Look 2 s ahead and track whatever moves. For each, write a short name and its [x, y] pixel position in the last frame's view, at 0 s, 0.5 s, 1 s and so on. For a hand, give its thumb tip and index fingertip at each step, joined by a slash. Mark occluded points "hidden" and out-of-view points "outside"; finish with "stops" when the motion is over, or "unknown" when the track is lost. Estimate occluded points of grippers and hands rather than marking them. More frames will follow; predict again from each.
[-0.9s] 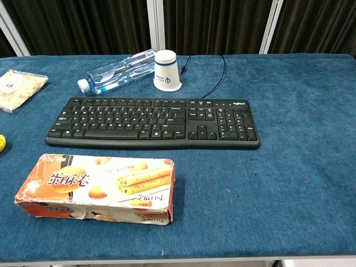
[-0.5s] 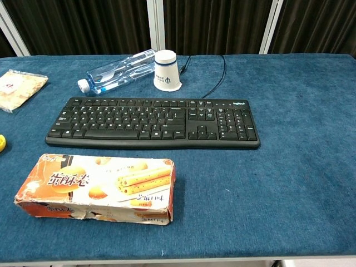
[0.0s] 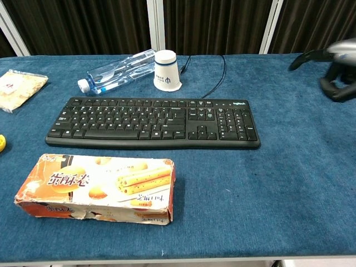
five-fingered robot hand: [322, 81]/[290, 69] [266, 98]/[245, 97] [263, 111]/[244, 110] [294, 74]/[268, 65] outside

